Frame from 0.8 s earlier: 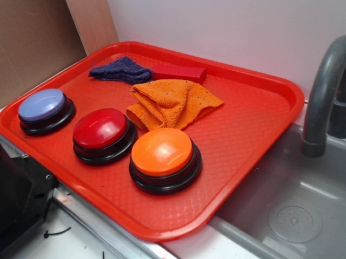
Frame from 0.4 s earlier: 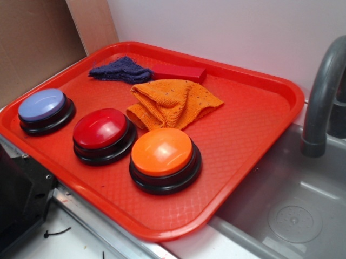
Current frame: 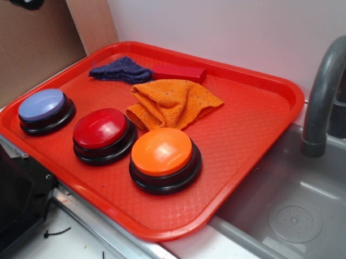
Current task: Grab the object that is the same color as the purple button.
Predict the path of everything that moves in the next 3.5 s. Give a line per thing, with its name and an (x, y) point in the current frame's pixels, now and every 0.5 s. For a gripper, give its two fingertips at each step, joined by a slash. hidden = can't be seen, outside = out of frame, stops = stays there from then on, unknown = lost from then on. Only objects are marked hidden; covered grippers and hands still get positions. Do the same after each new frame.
purple cloth: (121, 71) (121, 71) (121, 71) (122, 70) (124, 69) (124, 68) (124, 62) (126, 35)
robot's right gripper: outside/(37, 2) (54, 15)/(72, 24) (95, 44)/(104, 54) (112, 66)/(119, 77) (114, 69)/(117, 79) (112, 72)/(114, 78) (109, 72)/(111, 76) (103, 30)/(112, 34)

